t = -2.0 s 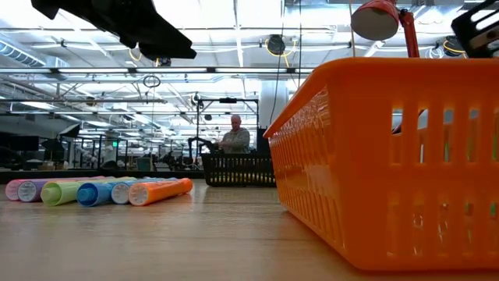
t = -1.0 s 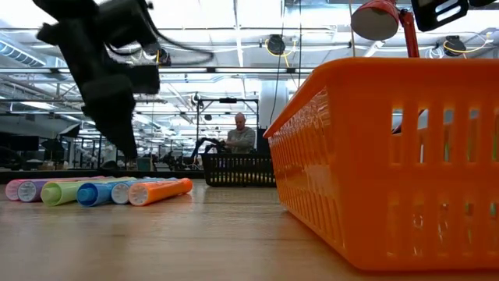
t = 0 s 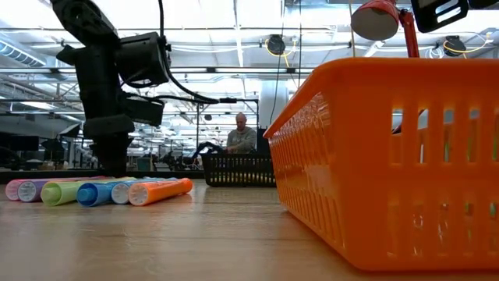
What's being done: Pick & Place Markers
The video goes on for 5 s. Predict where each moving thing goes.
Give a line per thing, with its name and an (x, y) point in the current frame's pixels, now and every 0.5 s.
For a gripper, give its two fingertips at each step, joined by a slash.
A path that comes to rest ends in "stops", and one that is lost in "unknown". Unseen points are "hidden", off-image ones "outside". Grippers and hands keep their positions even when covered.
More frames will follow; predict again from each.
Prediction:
red-capped marker: hidden (160, 87) (208, 39) (253, 4) (267, 4) (267, 6) (267, 5) hidden hidden hidden hidden
robot's left gripper: (107, 192)/(107, 193) (145, 121)/(144, 121) outside outside outside outside outside outside (221, 36)/(219, 31) (203, 65)/(204, 64) (200, 70)/(202, 69)
robot's right gripper: outside (365, 8)/(357, 17) (285, 27)/(285, 33) outside outside outside outside outside outside outside outside

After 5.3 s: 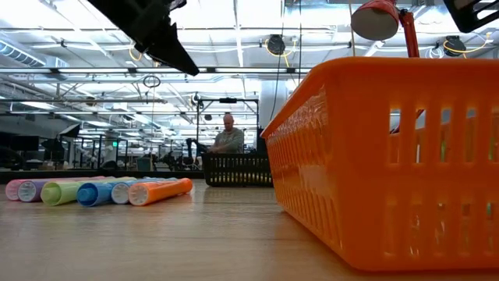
robot's left gripper: (198, 73)/(199, 72) (167, 132)/(170, 132) (142, 163)/(150, 162) (139, 183)/(148, 182) (147, 173)/(156, 173) (142, 185)/(150, 185) (117, 190)/(123, 191) (112, 189)/(117, 192) (112, 189)/(113, 190) (149, 128)/(150, 128) (200, 14)/(199, 12)
robot's right gripper: outside outside outside outside outside outside outside outside outside outside (321, 0)/(317, 10)

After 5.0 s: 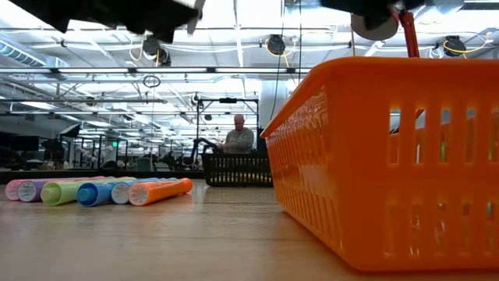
grey marker: (197, 11) (213, 7) (224, 8) (226, 8) hidden hidden hidden hidden hidden hidden hidden
robot's left gripper: (200, 14)/(199, 12) (218, 6)/(216, 4) (228, 5)/(226, 3) (230, 5)/(227, 2) (219, 27)/(209, 17) (166, 116)/(161, 116) (169, 123)/(169, 122) (169, 123)/(169, 122) (169, 123)/(169, 122) (160, 152)/(164, 152) (158, 186)/(167, 186)
robot's right gripper: (321, 0)/(317, 10) outside outside outside outside outside outside outside outside outside outside

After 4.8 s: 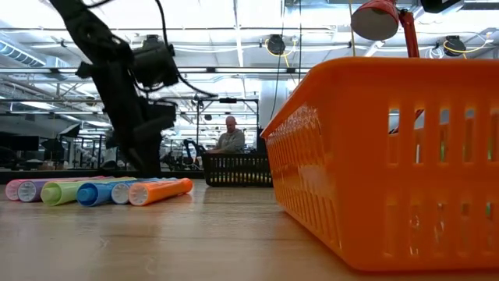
green-capped grey marker: hidden hidden hidden hidden hidden (178, 181) (179, 181) (179, 181) (171, 176) (172, 108) (194, 21)
robot's left gripper: (154, 178)/(161, 178) (160, 178)/(163, 179) (173, 164)/(173, 168) (175, 172)/(172, 176) (178, 172)/(176, 175) (178, 192)/(175, 196) (169, 197)/(169, 199) (167, 196)/(167, 198) (161, 194)/(161, 194) (178, 108)/(177, 108) (204, 8)/(201, 6)
robot's right gripper: outside outside outside outside outside outside outside outside outside outside (284, 2)/(283, 13)

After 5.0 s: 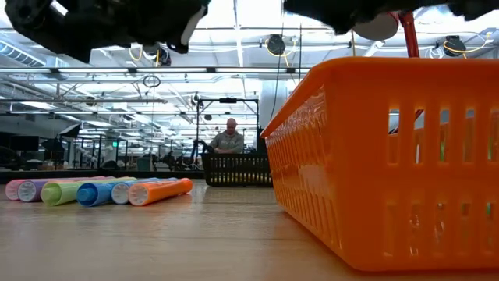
green-capped grey marker: (194, 21) (214, 16) (226, 12) (231, 9) (239, 5) hidden hidden hidden hidden hidden hidden
robot's left gripper: (204, 8)/(201, 6) (239, 9)/(236, 6) outside outside (238, 12)/(227, 2) (233, 56)/(223, 49) (233, 82)/(228, 77) (161, 126)/(156, 120) (103, 145)/(104, 138) (54, 171)/(66, 167) (40, 204)/(53, 204)
robot's right gripper: (284, 2)/(283, 13) outside/(242, 7) outside outside outside outside outside outside outside outside outside

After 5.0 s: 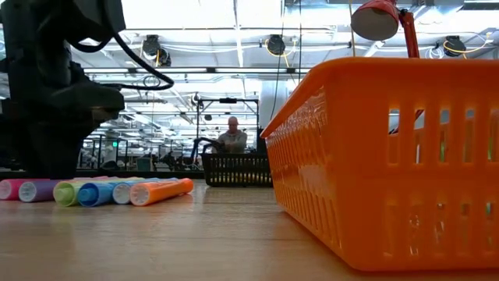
pink highlighter: (48, 187) (68, 155) (157, 43) (216, 5) hidden hidden (303, 1) hidden (412, 19) (387, 109) (441, 223)
robot's left gripper: (40, 204)/(53, 204) (54, 170)/(58, 171) (167, 31)/(168, 26) outside outside outside outside outside (246, 11)/outside (226, 48)/(237, 28) (207, 74)/(216, 55)
robot's right gripper: outside outside outside outside outside outside outside outside (338, 7)/(330, 16) outside/(301, 53) outside

